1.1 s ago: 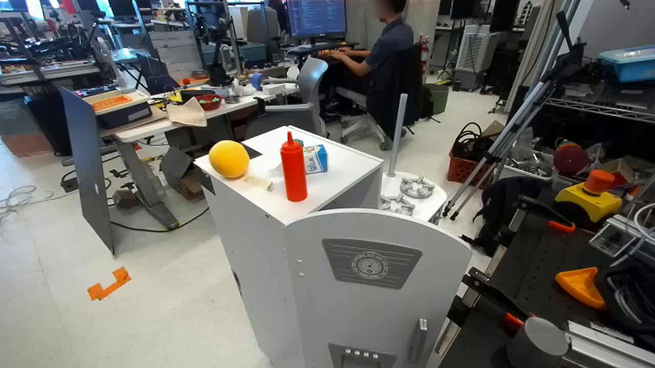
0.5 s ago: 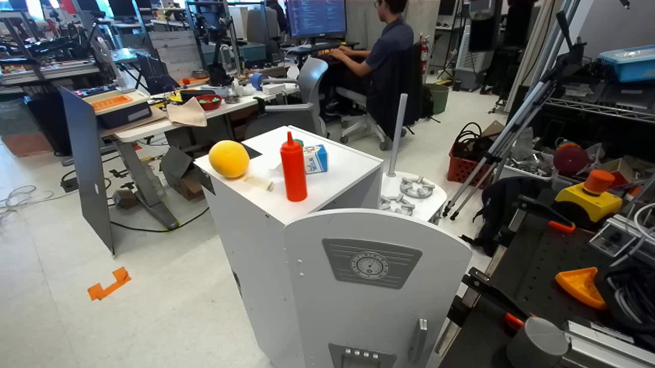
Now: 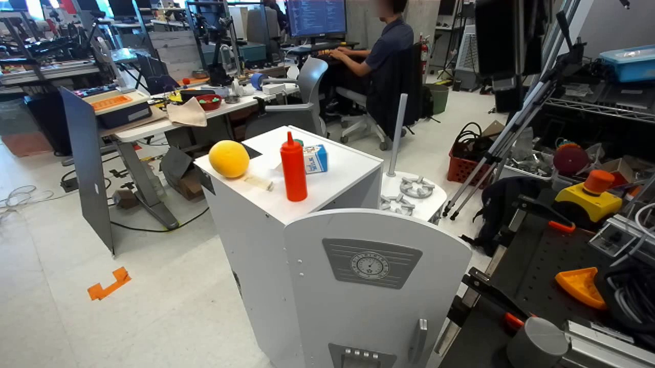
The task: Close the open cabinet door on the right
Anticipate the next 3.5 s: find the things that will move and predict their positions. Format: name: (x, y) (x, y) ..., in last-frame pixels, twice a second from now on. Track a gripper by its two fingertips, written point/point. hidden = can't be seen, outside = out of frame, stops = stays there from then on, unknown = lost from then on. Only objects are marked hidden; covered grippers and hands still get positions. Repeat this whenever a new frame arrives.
grey toy fridge door: (372, 301) (372, 301) (372, 301) (372, 300) (372, 295) (354, 265) (339, 251) (339, 251)
black robot gripper: (508, 110)/(530, 74) (474, 155)/(495, 114) (436, 204)/(462, 163) (445, 239)/(464, 190) (431, 231)/(440, 191) (405, 178)/(438, 141) (384, 150)/(411, 124) (362, 111)/(390, 98)

